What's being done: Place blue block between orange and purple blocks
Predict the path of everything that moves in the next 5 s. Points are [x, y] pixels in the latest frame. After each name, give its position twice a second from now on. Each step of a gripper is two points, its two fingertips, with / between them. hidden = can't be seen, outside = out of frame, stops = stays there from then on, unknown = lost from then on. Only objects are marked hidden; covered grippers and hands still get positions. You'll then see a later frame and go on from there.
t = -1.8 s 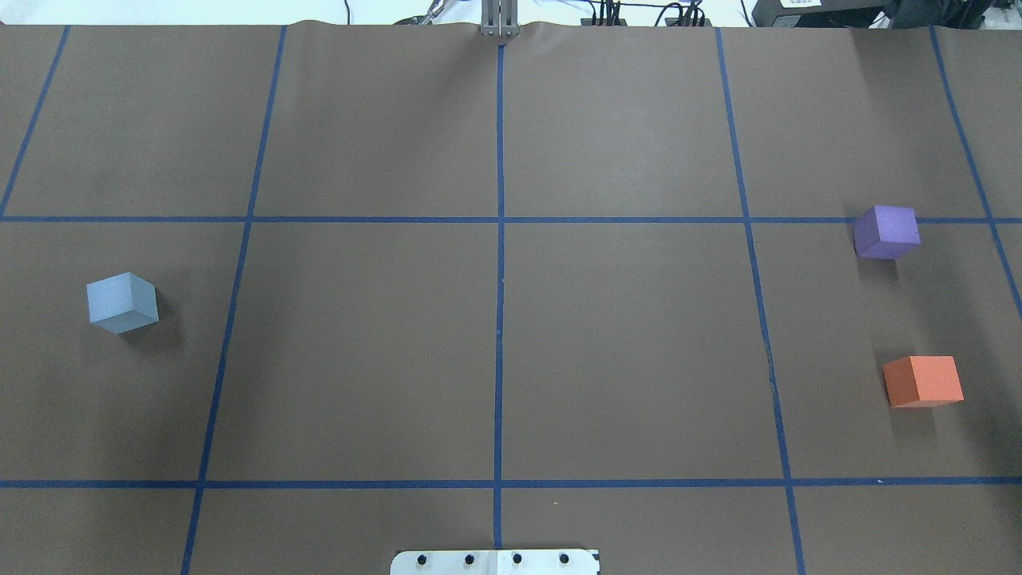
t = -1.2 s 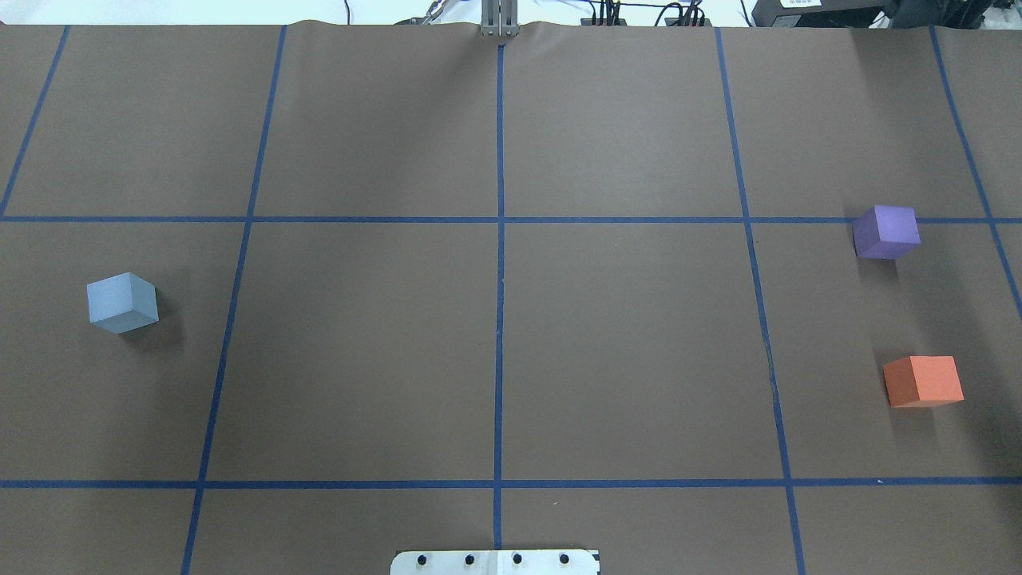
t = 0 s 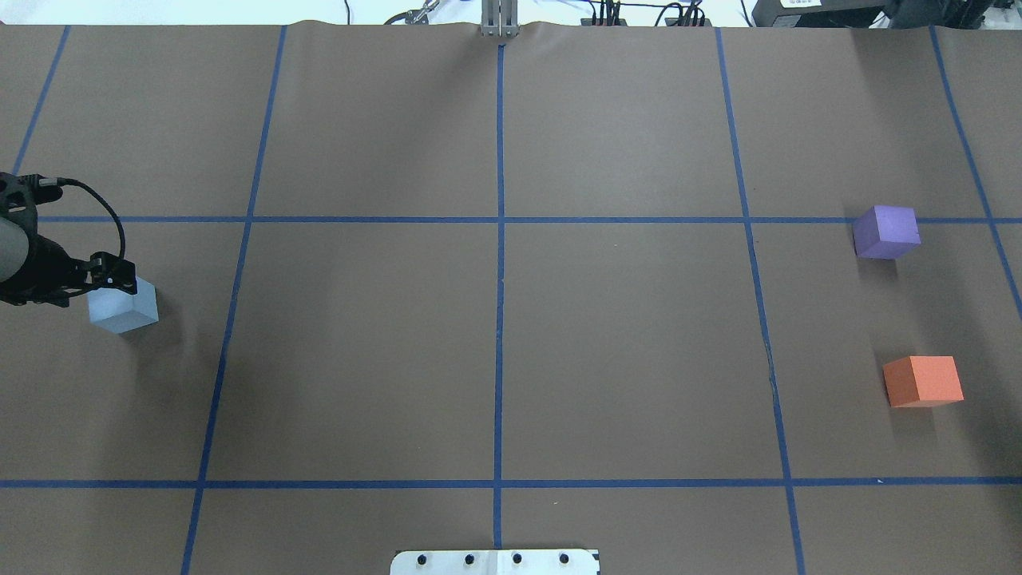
light blue block: [123, 302] [123, 302] [122, 302] [120, 302] [189, 288] [340, 262] [457, 259] [494, 281] [496, 288] stops
robot's left gripper: [68, 300]/[132, 289] [81, 313]/[145, 303] [91, 315]/[152, 306] [102, 313]/[143, 307] [132, 284]/[176, 280] [305, 258]/[349, 258] [435, 261]/[476, 266] [477, 282]/[514, 288] [478, 298]/[515, 303] [470, 294]/[525, 302] [456, 245]/[519, 248]

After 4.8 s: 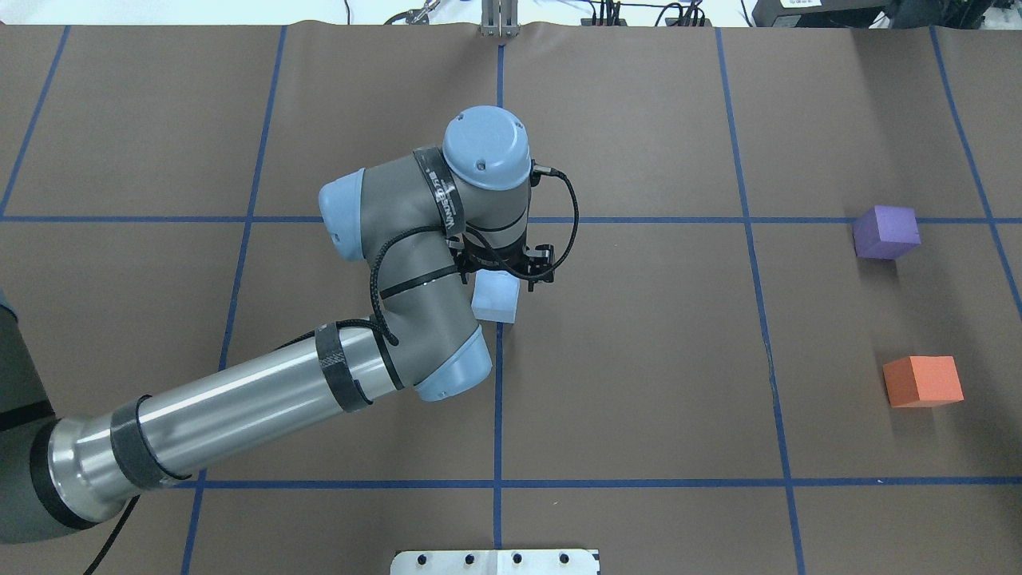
light blue block: [495, 295] [495, 295] [495, 295] [495, 295] [495, 295] [495, 295] [495, 295] [494, 295] [493, 289] [542, 260] [728, 219]
robot's left gripper: [469, 277]/[528, 285] [423, 212]/[491, 214] [254, 171]/[319, 181] [54, 131]/[120, 150] outside/[27, 142] outside outside stops
robot's right gripper: outside outside [910, 72]/[999, 82] [624, 183]/[710, 187] [476, 265]/[548, 267] [444, 284]/[507, 285] [455, 294]/[515, 295] [456, 300]/[515, 301] [458, 303]/[498, 306] [492, 266]/[537, 270] [695, 208]/[744, 206]

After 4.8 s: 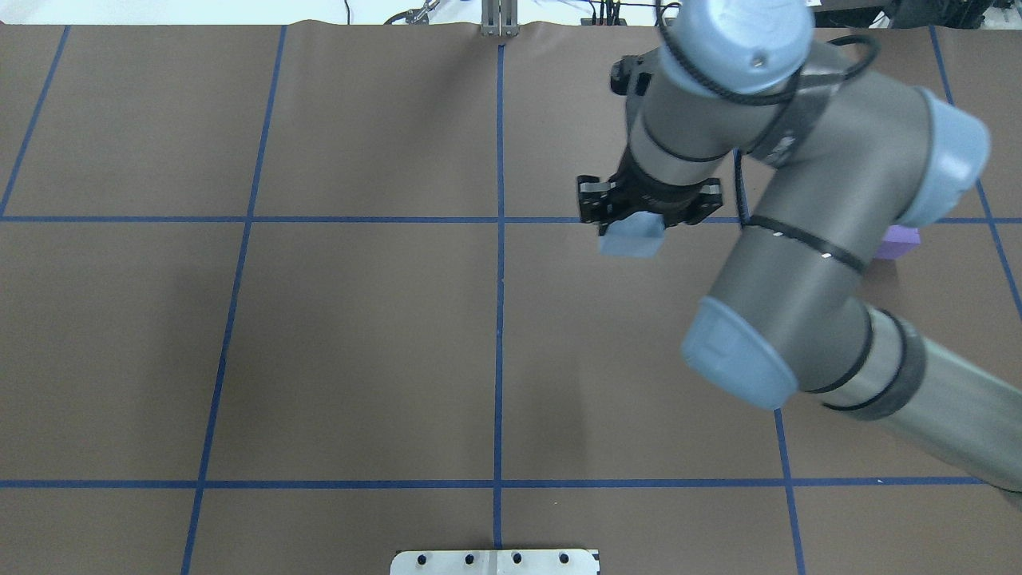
light blue block: [631, 228] [835, 209] [918, 233] [936, 260] [909, 272] [899, 285] [899, 293] stops
robot's right gripper: [589, 234]/[637, 235] [801, 212]/[848, 205] [887, 249]/[928, 239] [900, 275]/[935, 268] [874, 284]/[909, 281] [860, 296]/[896, 293] [864, 304]/[899, 301] [859, 304]/[907, 301] [871, 287]/[927, 283] [1013, 233]/outside outside

